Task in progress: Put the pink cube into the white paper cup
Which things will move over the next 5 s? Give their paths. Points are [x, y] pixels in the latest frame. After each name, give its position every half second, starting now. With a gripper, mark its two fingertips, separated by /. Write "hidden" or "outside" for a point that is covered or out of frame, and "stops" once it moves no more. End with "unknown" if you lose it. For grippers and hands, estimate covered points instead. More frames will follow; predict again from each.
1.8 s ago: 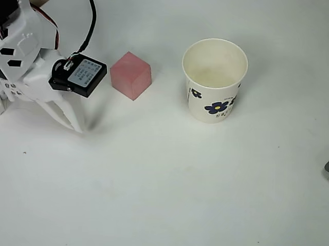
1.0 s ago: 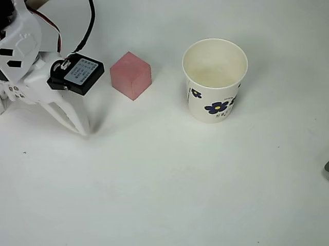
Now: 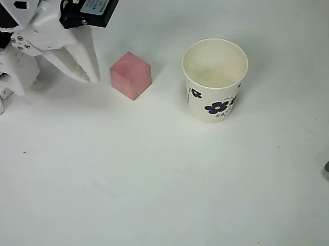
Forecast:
white robot gripper: [88, 81]/[98, 81] [78, 69]/[107, 65] [100, 58]/[132, 57] [112, 47]/[149, 49] [118, 45]/[155, 47] [114, 45]/[149, 48] [106, 46]/[145, 51] [95, 47]/[145, 55] [94, 50]/[148, 60] [100, 57]/[153, 67] [107, 62]/[154, 71]

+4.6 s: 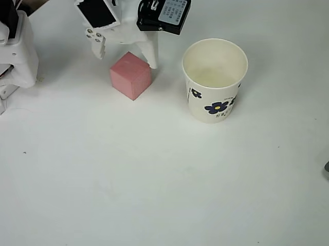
pink cube: [131, 75] [133, 76] [134, 77] [136, 77] [133, 72] [140, 63] [149, 54] [162, 46] [181, 42] [200, 45] [216, 45]
white robot gripper: [101, 58]/[154, 68] [108, 62]/[153, 71] [115, 67]/[153, 74] [118, 68]/[153, 76] [116, 63]/[150, 71] [122, 55]/[157, 61] [129, 45]/[166, 50] [140, 38]/[180, 40] [160, 35]/[201, 35] [179, 39]/[220, 37] [195, 40]/[236, 36]

